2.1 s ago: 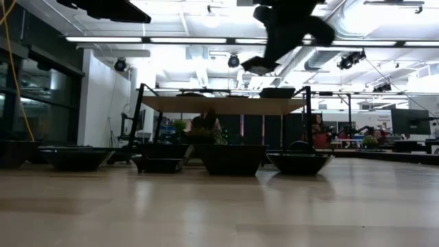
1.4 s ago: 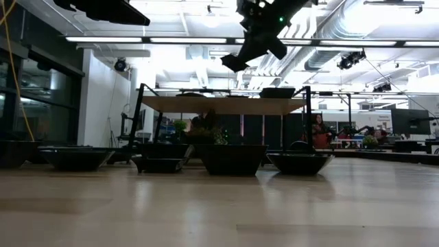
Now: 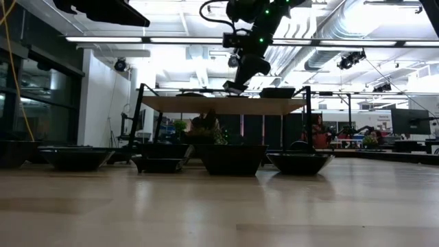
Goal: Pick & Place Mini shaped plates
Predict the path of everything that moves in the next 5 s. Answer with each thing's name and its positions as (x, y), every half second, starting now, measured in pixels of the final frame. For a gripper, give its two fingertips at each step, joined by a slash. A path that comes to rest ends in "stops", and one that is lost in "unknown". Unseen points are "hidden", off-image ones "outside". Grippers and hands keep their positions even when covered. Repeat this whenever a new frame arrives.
small black square dish: (235, 88) (235, 90) (236, 94) (237, 98) stops
robot's left gripper: (148, 24)/(144, 24) (147, 26)/(143, 26) (147, 27)/(143, 27) (147, 27)/(143, 27) (147, 28)/(142, 27) (145, 30)/(141, 30) (144, 32)/(140, 31) (143, 33)/(139, 32) (142, 36)/(137, 35) (140, 39)/(136, 38) (138, 49)/(133, 49)
robot's right gripper: (235, 87)/(235, 87) (236, 90)/(236, 90) (237, 93)/(237, 93) (237, 93)/(237, 92) (236, 88)/(236, 87) (241, 54)/(240, 55) (265, 50)/(261, 53) (304, 107)/(297, 109) (327, 124)/(324, 126) (332, 149)/(333, 151) (319, 150)/(323, 153)

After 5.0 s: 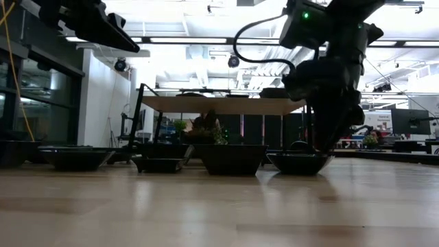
glossy black rounded dish: (300, 164) (300, 164) (299, 164) (299, 164) (298, 164) (297, 164) (305, 164) (315, 163) (294, 108) (257, 78) (224, 44)
robot's left gripper: (138, 49)/(133, 49) (138, 49)/(133, 49) (138, 50)/(133, 49) (138, 50)/(133, 49) (138, 50)/(133, 49) (138, 50)/(133, 49) (138, 50)/(133, 49) (138, 50)/(133, 49) (140, 47)/(136, 45) (157, 47)/(153, 46) (158, 44)/(155, 43)
robot's right gripper: (319, 150)/(323, 153) (315, 149)/(320, 152) (318, 159)/(323, 162) (310, 155)/(315, 160) (311, 155)/(315, 160) (312, 156)/(315, 159) (313, 158)/(313, 158) (318, 153)/(318, 153) (303, 105)/(303, 105) (269, 75)/(269, 75) (241, 38)/(241, 38)

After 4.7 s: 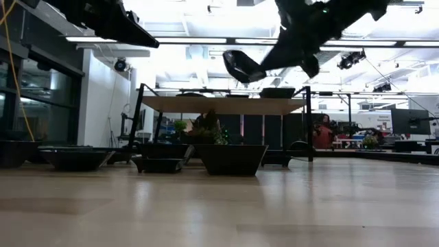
glossy black rounded dish: (244, 67) (211, 29) (204, 50) (196, 70) (193, 82) (192, 85) (192, 87) (193, 87) (193, 90) (193, 93) (193, 97)
robot's left gripper: (158, 44)/(155, 43) (158, 45)/(154, 44) (149, 59)/(145, 59) (141, 63)/(137, 64) (133, 65)/(130, 68) (131, 65)/(130, 69) (131, 66)/(129, 69) (131, 66)/(129, 70) (131, 66)/(129, 70) (130, 68)/(127, 71) (125, 73)/(123, 76)
robot's right gripper: (259, 69)/(259, 69) (227, 34)/(227, 34) (201, 56)/(201, 56) (209, 77)/(209, 77) (210, 80)/(210, 80) (208, 84)/(208, 84) (208, 85)/(208, 85) (209, 85)/(209, 85) (208, 85)/(209, 85) (204, 76)/(207, 79) (238, 61)/(240, 64)

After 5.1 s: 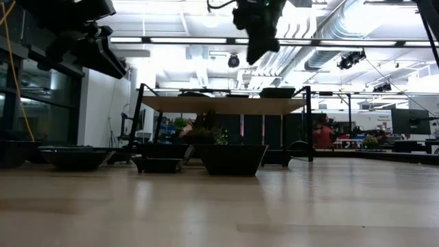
robot's left gripper: (125, 73)/(123, 76) (125, 74)/(122, 76) (124, 71)/(121, 74) (122, 63)/(119, 65) stops
robot's right gripper: (248, 61)/(250, 64) (266, 44)/(265, 46) (276, 69)/(274, 70) (288, 105)/(284, 104) (293, 136)/(289, 133) (290, 137)/(283, 132) (278, 133)/(273, 128) (279, 156)/(274, 148) (276, 165)/(272, 157) stops

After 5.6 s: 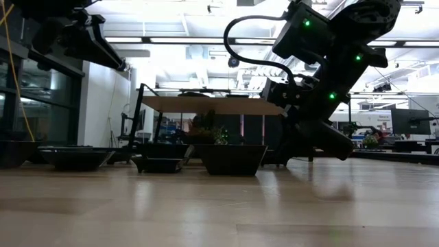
small black square dish: (268, 158) (267, 156) (270, 135) (258, 93) (237, 60) (233, 58) (233, 62) (228, 70) (234, 86) (235, 97) (235, 97)
robot's right gripper: (274, 161)/(274, 161) (274, 158)/(274, 158) (273, 131)/(273, 131) (263, 88)/(263, 88) (237, 49)/(237, 49) (237, 63)/(237, 63) (234, 60)/(234, 60) (230, 68)/(230, 68) (236, 83)/(236, 83) (237, 93)/(237, 93) (237, 94)/(237, 93)

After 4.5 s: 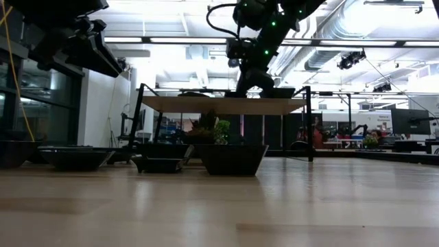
robot's right gripper: (237, 93)/(237, 93) (237, 94)/(237, 93) (234, 88)/(234, 84) (233, 65)/(232, 62) (245, 58)/(241, 60) (253, 54)/(247, 58) (246, 65)/(239, 66) (228, 70)/(225, 69) (236, 81)/(234, 79) (213, 54)/(213, 54) (213, 74)/(213, 71)

